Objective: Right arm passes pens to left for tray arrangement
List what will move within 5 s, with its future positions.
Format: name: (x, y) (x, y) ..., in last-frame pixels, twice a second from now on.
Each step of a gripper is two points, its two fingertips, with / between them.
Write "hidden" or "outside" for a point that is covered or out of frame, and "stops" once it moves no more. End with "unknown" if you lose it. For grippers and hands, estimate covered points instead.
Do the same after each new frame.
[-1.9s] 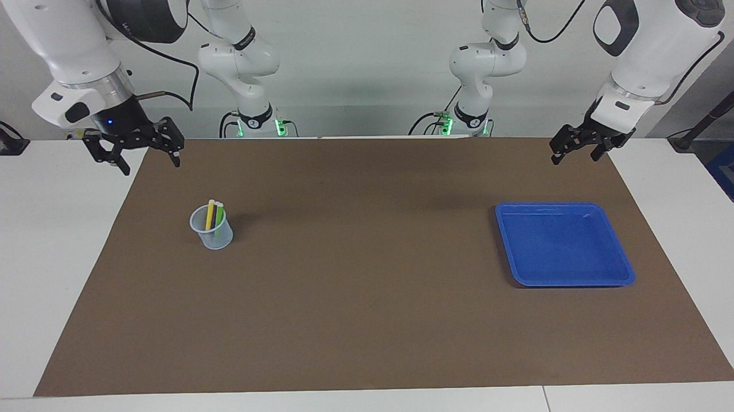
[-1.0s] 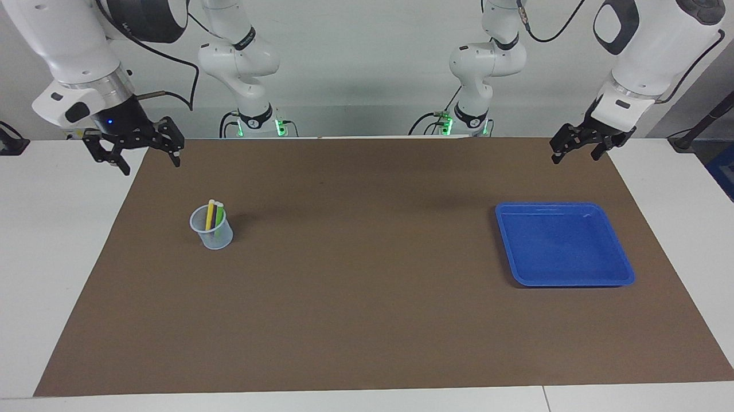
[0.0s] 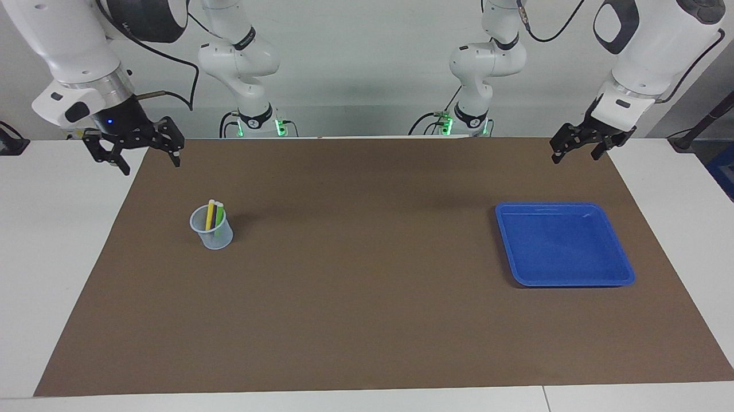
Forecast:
robot's right gripper: (130, 172)/(176, 164) (130, 172)/(176, 164) (129, 172)/(176, 164) (128, 172)/(175, 164) (130, 174)/(177, 167) (169, 195)/(211, 187) (186, 211)/(225, 203) (199, 217)/(235, 209) (214, 213)/(248, 204) (213, 214)/(246, 206) (206, 212)/(234, 204)

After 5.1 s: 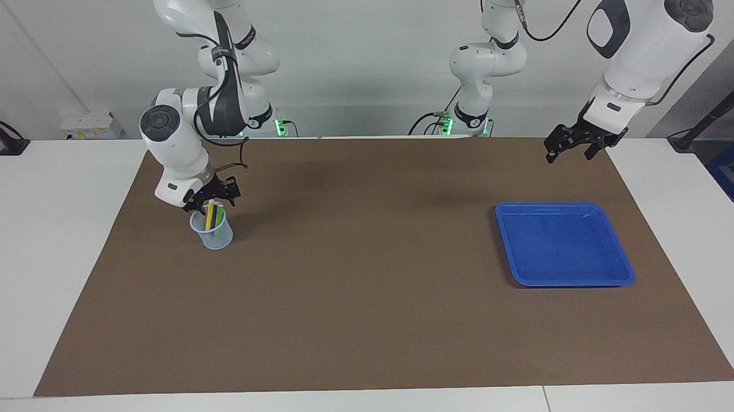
yellow pen: (209, 222) (209, 222) (211, 222) (211, 222) (210, 221) (204, 212) (197, 203) (198, 195) (221, 187) (263, 179) (303, 169)
robot's left gripper: (551, 160)/(587, 156) (551, 160)/(587, 156) (551, 160)/(587, 156) (551, 160)/(587, 156) (545, 162)/(578, 155) (540, 163)/(570, 155) (525, 164)/(555, 154) (522, 166)/(545, 151) (518, 168)/(538, 151) (508, 172)/(520, 152) (459, 176)/(460, 152)
robot's right gripper: (205, 212)/(232, 204) (209, 211)/(229, 205) (213, 209)/(221, 207) (212, 209)/(219, 207) (210, 208)/(217, 206) (202, 202)/(209, 200) (190, 191)/(198, 188) (185, 178)/(193, 175) (208, 171)/(216, 168) (249, 165)/(256, 161) (291, 153)/(296, 148)

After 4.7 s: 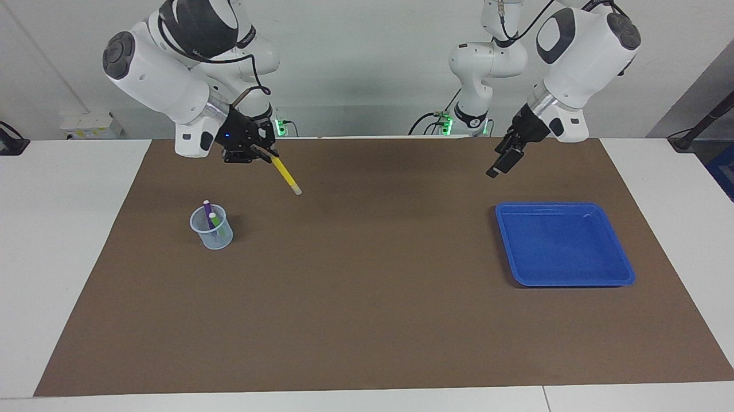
yellow pen: (286, 174) (317, 165) (348, 161) (368, 158) (372, 156) (370, 154) (368, 153) (371, 155) (376, 157) (383, 159) (433, 170)
robot's left gripper: (491, 175)/(498, 153) (432, 172)/(430, 147) (385, 160)/(376, 137) (365, 162)/(356, 139) (366, 161)/(358, 139) (365, 158)/(358, 141) (364, 156)/(361, 150) (369, 159)/(367, 154) (371, 161)/(369, 156) (376, 161)/(375, 157) (423, 174)/(424, 169)
robot's right gripper: (271, 160)/(276, 155) (303, 151)/(308, 145) (328, 151)/(332, 144) (354, 148)/(358, 141) (354, 148)/(358, 141) (354, 148)/(357, 140) (354, 147)/(357, 140) (356, 149)/(360, 142) (351, 157)/(359, 142) (325, 174)/(346, 142) (292, 186)/(320, 161)

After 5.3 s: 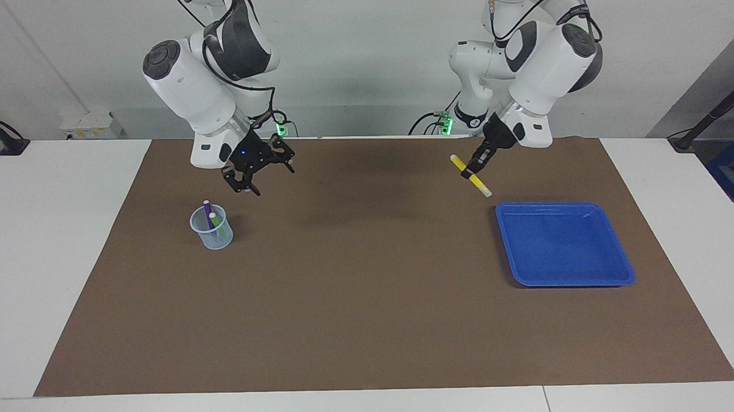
yellow pen: (471, 175) (533, 179) (539, 198) (529, 233) (529, 241) stops
robot's left gripper: (462, 177)/(464, 173) (528, 177)/(533, 175) (534, 195)/(539, 194) (524, 228)/(530, 228) (524, 236)/(530, 236) (520, 238)/(535, 237) (519, 230)/(549, 230) (528, 198)/(559, 196) (524, 179)/(552, 172) (520, 176)/(545, 169) (503, 176)/(525, 164)
robot's right gripper: (262, 192)/(293, 171) (231, 198)/(265, 180) (213, 207)/(248, 192) (203, 218)/(238, 204) (201, 227)/(236, 215) (201, 228)/(233, 217) (210, 226)/(223, 222) (215, 224)/(216, 223) (202, 227)/(226, 218) (212, 224)/(219, 222) (213, 220)/(219, 218)

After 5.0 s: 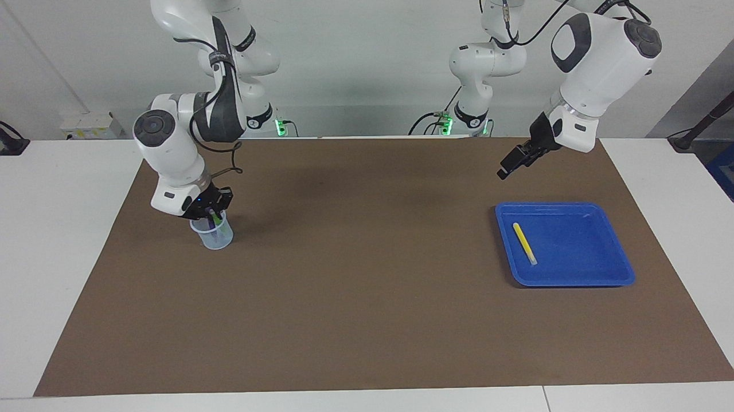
green pen: (218, 224) (213, 208) (210, 180) (239, 169) (270, 158) (301, 148) (335, 140) (356, 136) (369, 137) stops
robot's left gripper: (503, 176)/(525, 164) (504, 173)/(522, 158) (508, 168)/(526, 151) (508, 166)/(525, 149) (497, 165)/(508, 145) (463, 161)/(468, 137) (449, 165)/(448, 138) (426, 162)/(417, 133) (392, 150)/(380, 122) (384, 147)/(372, 121) (371, 147)/(362, 124)
robot's right gripper: (213, 220)/(219, 218) (207, 206)/(214, 203) (202, 177)/(209, 174) (227, 166)/(233, 162) (254, 159)/(260, 154) (288, 144)/(292, 138) (319, 137)/(322, 131) (340, 135)/(343, 128) (355, 136)/(357, 129) stops

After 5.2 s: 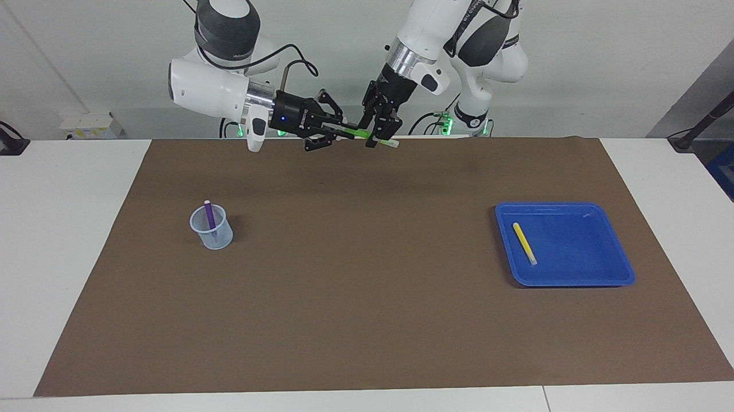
green pen: (370, 137) (371, 137) (371, 135) (370, 134) (370, 133) (372, 133) (424, 149) (487, 163) (542, 175) (562, 201) (563, 238)
robot's left gripper: (370, 146)/(362, 127) (369, 145)/(363, 132) (372, 141)/(367, 131) (371, 139)/(369, 134) (370, 138)/(368, 133) (372, 139)/(370, 134) (414, 154)/(414, 149) (487, 169)/(488, 164) (542, 175)/(546, 172) (560, 208)/(566, 206) (559, 239)/(565, 239)
robot's right gripper: (355, 136)/(357, 129) (355, 135)/(358, 128) (356, 134)/(359, 128) (357, 134)/(359, 127) (356, 139)/(360, 127) (348, 150)/(362, 114) (329, 163)/(348, 130) (278, 184)/(305, 159) (235, 191)/(266, 173) (203, 192)/(237, 178) (196, 202)/(230, 190)

